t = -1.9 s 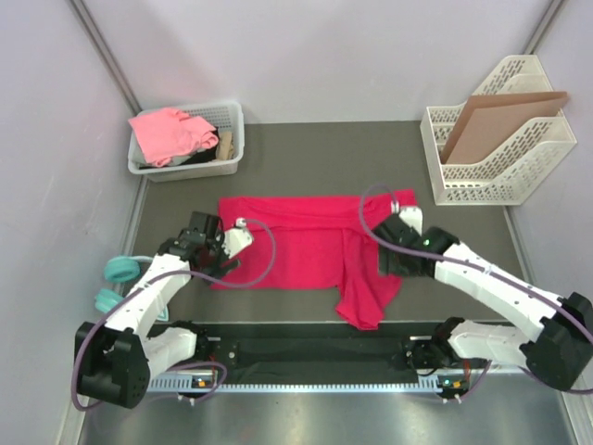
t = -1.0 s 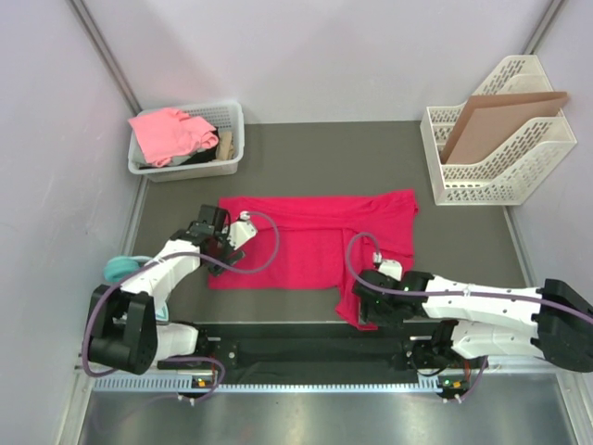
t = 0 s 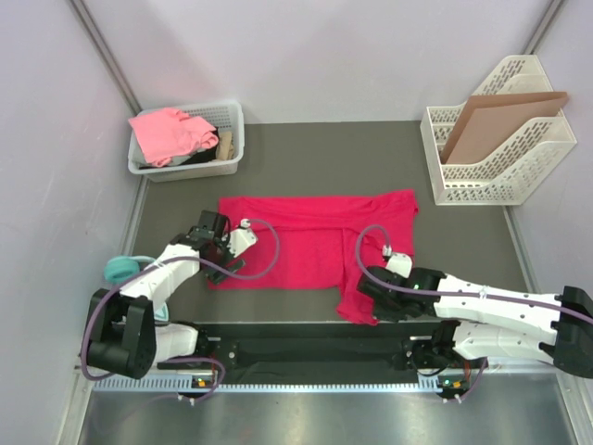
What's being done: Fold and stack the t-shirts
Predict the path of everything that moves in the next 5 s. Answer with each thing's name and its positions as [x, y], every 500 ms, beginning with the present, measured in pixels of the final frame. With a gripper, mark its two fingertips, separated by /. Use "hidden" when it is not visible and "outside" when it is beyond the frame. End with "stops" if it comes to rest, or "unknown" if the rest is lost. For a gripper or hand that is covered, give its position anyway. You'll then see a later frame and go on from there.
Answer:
robot's left gripper: [205, 256]/[220, 277] [211, 276]/[222, 297] [214, 283]/[217, 289] [214, 276]/[215, 276] [205, 273]/[205, 273] [204, 254]/[204, 255] [209, 232]/[209, 233] [215, 216]/[215, 216] [200, 193]/[213, 217] [224, 202]/[239, 230] [219, 219]/[237, 241]
robot's right gripper: [377, 314]/[378, 314] [381, 315]/[381, 315] [382, 314]/[383, 314] [387, 311]/[387, 311] [397, 321]/[397, 321] [394, 307]/[394, 307] [409, 259]/[409, 259] [397, 235]/[398, 235] [397, 214]/[414, 217] [362, 230]/[380, 228] [355, 247]/[368, 243]

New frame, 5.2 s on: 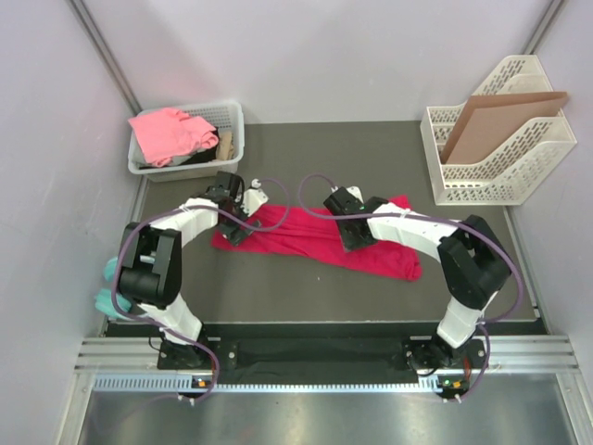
red t-shirt: [320, 238] [320, 238] [320, 238] [315, 238] [313, 239] [311, 238] stops
robot's left gripper: [220, 219]/[238, 241] [217, 221]/[236, 241] [216, 221]/[235, 241] [203, 219]/[223, 239] [197, 219]/[217, 240] [195, 220]/[215, 241] [195, 221]/[214, 242] [189, 225]/[209, 247] [186, 230]/[206, 252] [176, 235]/[196, 257] [169, 239]/[191, 259]
robot's right gripper: [354, 247]/[365, 243] [365, 233]/[365, 233] [355, 214]/[376, 209] [388, 199]/[412, 198] [361, 255]/[377, 256] [357, 234]/[370, 235] [368, 221]/[379, 221] [373, 197]/[395, 199] [360, 245]/[377, 250] [357, 248]/[372, 252] [373, 247]/[389, 252]

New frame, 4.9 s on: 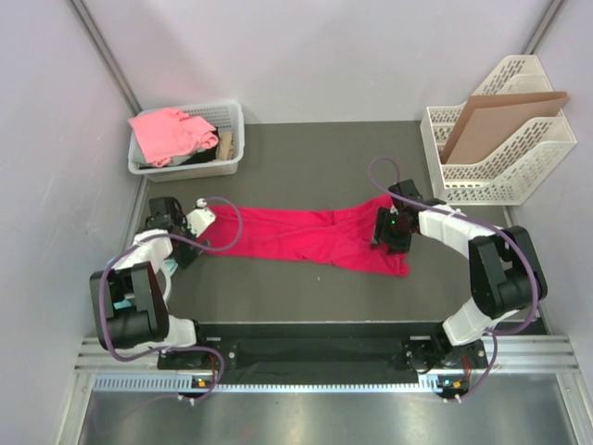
red t-shirt: [309, 235] [310, 236] [310, 236] [310, 236] [310, 236] [305, 237] [272, 238] [286, 238] [298, 238] stops
robot's left gripper: [166, 239]/[187, 259] [186, 221]/[209, 231] [198, 237]/[220, 241] [202, 228]/[222, 232] [212, 230]/[221, 232] [210, 236]/[210, 236] [172, 230]/[172, 230] [218, 217]/[218, 217] [261, 226]/[261, 226] [278, 226]/[288, 234] [276, 210]/[296, 223]
robot's right gripper: [373, 247]/[389, 252] [380, 249]/[397, 253] [381, 250]/[398, 254] [381, 250]/[397, 253] [381, 251]/[396, 254] [381, 250]/[396, 253] [382, 253]/[396, 256] [382, 257]/[396, 260] stops

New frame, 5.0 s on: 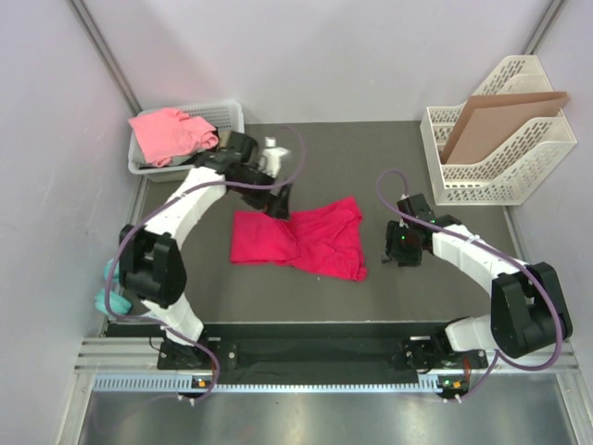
red t-shirt: [300, 238] [300, 238] [300, 238] [300, 238] [300, 238] [300, 238] [300, 238] [300, 238] [299, 238] [289, 242] [247, 240]
robot's left gripper: [269, 207]/[289, 219] [227, 238]/[249, 242] [232, 243]/[251, 247] [242, 242]/[243, 243] [239, 243]/[245, 244] [237, 244]/[245, 246] [238, 245]/[243, 246] [229, 235]/[246, 236] [240, 237]/[250, 237] [230, 240]/[230, 240] [194, 228]/[194, 228]
robot's right gripper: [384, 261]/[398, 264] [334, 227]/[351, 227] [282, 213]/[297, 215] [267, 210]/[281, 214] [250, 212]/[261, 217] [278, 215]/[289, 220] [291, 215]/[302, 220] [303, 192]/[316, 196] [309, 225]/[322, 229] [315, 224]/[327, 228] [322, 235]/[335, 238]

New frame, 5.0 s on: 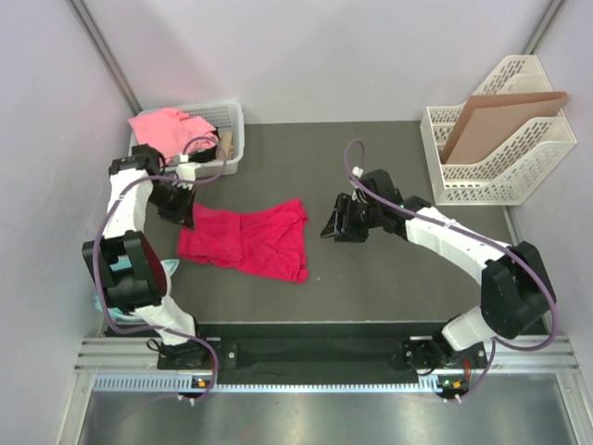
red t-shirt: [246, 240] [269, 242] [270, 244] [273, 243] [273, 243] [273, 243] [273, 243] [273, 243] [272, 243] [285, 249] [356, 250]
robot's left gripper: [194, 228]/[194, 228] [250, 230]/[251, 230] [282, 233]/[283, 233] [287, 221]/[311, 234] [263, 229]/[287, 242] [263, 230]/[286, 245] [257, 244]/[279, 258] [258, 244]/[280, 258] [258, 244]/[280, 259] [250, 237]/[273, 252] [211, 200]/[238, 221]
robot's right gripper: [322, 235]/[335, 238] [335, 242]/[347, 246] [345, 241]/[357, 246] [347, 245]/[359, 249] [334, 240]/[345, 245] [313, 220]/[327, 227] [301, 222]/[315, 229] [290, 224]/[303, 230] [276, 231]/[285, 235] [282, 239]/[283, 239] [381, 240]/[382, 241]

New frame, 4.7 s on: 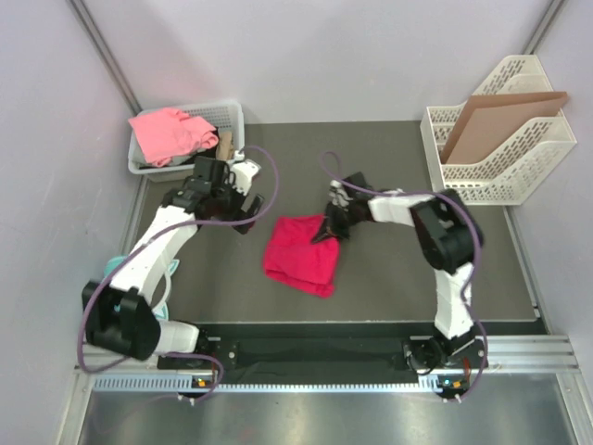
red t-shirt: [302, 254] [393, 247] [437, 250] [460, 254] [465, 254] stops
robot's left gripper: [229, 207]/[254, 225] [207, 206]/[234, 226] [199, 207]/[227, 227] [195, 216]/[223, 234] [195, 217]/[223, 234] [195, 217]/[223, 234] [191, 217]/[220, 234] [189, 219]/[218, 237] [188, 222]/[217, 240] stops
robot's right gripper: [314, 243]/[314, 244] [415, 235]/[416, 236] [469, 256]/[469, 257] [483, 255]/[484, 256] [497, 237]/[515, 266] [492, 210]/[514, 239] [487, 238]/[506, 267] [490, 259]/[507, 286] [503, 250]/[519, 280] [504, 264]/[519, 294] [503, 282]/[518, 309]

